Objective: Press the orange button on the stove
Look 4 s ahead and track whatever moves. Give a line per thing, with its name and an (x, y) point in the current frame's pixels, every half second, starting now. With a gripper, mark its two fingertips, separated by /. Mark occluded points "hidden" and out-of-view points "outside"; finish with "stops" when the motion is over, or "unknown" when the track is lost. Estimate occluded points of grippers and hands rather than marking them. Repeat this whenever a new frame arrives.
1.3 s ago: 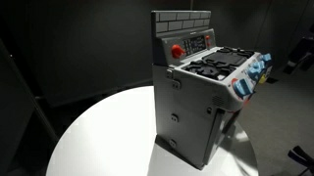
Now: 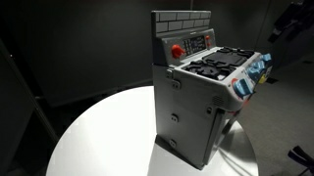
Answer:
robot gripper: (271, 41)/(287, 40) (248, 37)/(265, 37) (228, 36)/(245, 36) (213, 38)/(229, 37) (208, 38)/(224, 38) (208, 38)/(225, 37) (214, 35)/(231, 35) (230, 35)/(248, 35) (260, 38)/(278, 38)

